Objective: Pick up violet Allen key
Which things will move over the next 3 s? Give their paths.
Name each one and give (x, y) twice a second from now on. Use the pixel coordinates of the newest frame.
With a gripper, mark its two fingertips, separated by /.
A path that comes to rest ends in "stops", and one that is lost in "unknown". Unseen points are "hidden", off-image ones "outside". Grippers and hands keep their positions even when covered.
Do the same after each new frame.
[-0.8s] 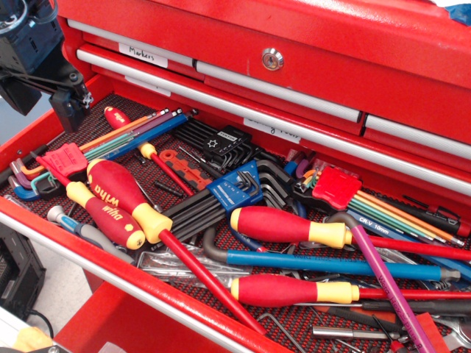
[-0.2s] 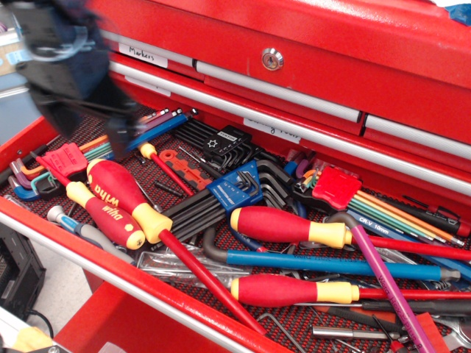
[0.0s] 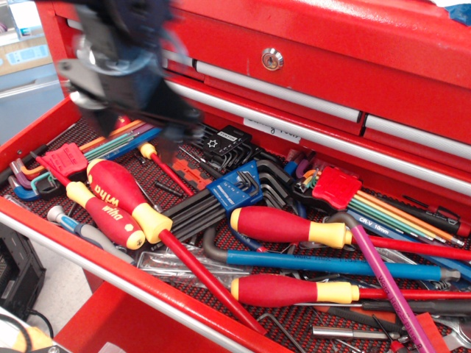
violet Allen key: (387, 282) (387, 282) (387, 282) (387, 282) (387, 282) (391, 283) (366, 280)
black robot gripper: (105, 138)/(168, 163) (249, 195)/(321, 210) (365, 250)/(431, 256) (396, 270)/(460, 272) (356, 266)/(414, 265) (364, 269)/(398, 267) (344, 263)/(370, 260)

